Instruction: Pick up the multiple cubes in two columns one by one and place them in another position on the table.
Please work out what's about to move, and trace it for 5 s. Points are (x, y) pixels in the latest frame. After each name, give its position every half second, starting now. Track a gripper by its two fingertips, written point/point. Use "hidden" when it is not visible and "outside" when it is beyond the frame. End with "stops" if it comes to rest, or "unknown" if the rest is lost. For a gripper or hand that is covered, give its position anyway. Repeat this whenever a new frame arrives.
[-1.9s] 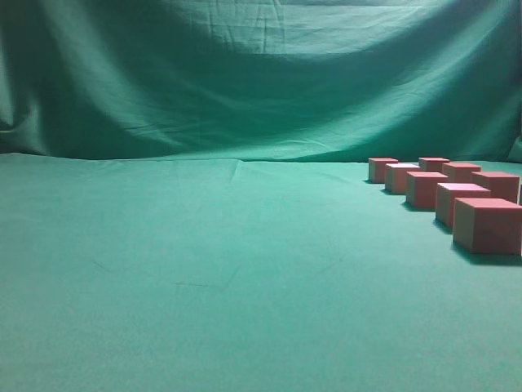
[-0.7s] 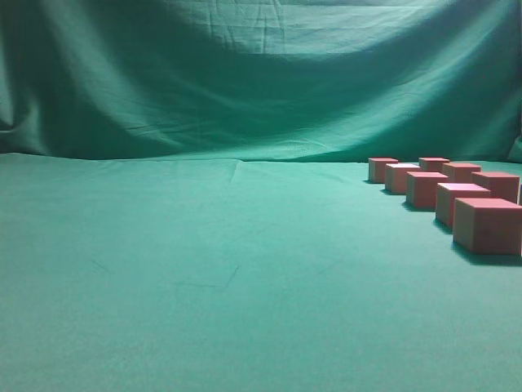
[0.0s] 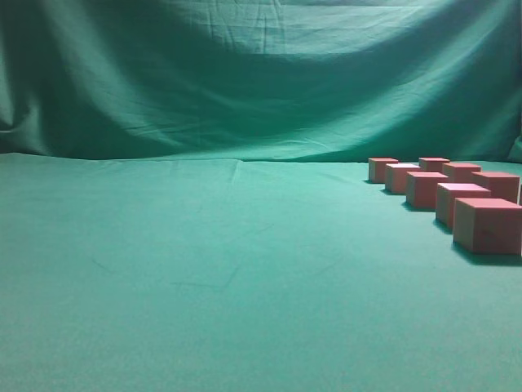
pink cube: (488, 225) (488, 225) (488, 225) (488, 225) (488, 225) (487, 225) (486, 224) (408, 117) (338, 116) (322, 166) (328, 184)
black robot gripper: outside outside outside outside (473, 171)/(520, 165) (438, 215)/(520, 207) (451, 232)/(511, 221) (375, 128)/(428, 121) (315, 129)/(348, 123) (304, 179)/(327, 170) (311, 194)/(334, 186)

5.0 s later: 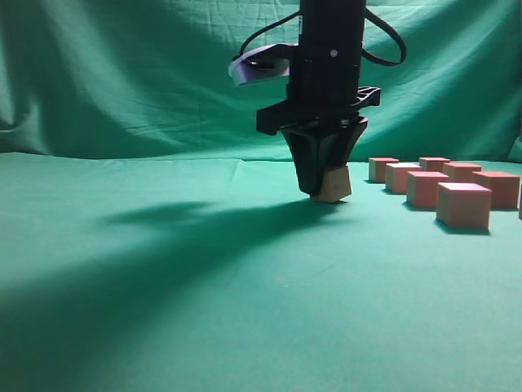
pink cube: (329, 184) (317, 186) stops
pink cube: hidden hidden hidden hidden hidden hidden hidden hidden hidden (343, 29) (276, 85)
black robot gripper: (312, 194)/(334, 186) (298, 195)/(323, 187) (284, 172)/(334, 158) outside outside outside outside outside outside (327, 36)/(359, 29) (265, 96)/(287, 89)

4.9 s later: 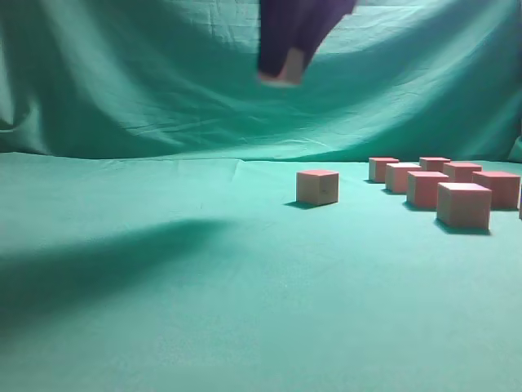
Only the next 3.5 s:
pink cube: (281, 66) (259, 146) (271, 164) (270, 174) (269, 183) (266, 184) (267, 184) (271, 184)
black robot gripper: (269, 76)/(294, 69) (253, 158)/(266, 151) (265, 176)/(277, 169) (265, 185)/(276, 178) (264, 193)/(276, 186) (261, 194)/(273, 187) (262, 194)/(274, 187) (266, 194)/(277, 187)

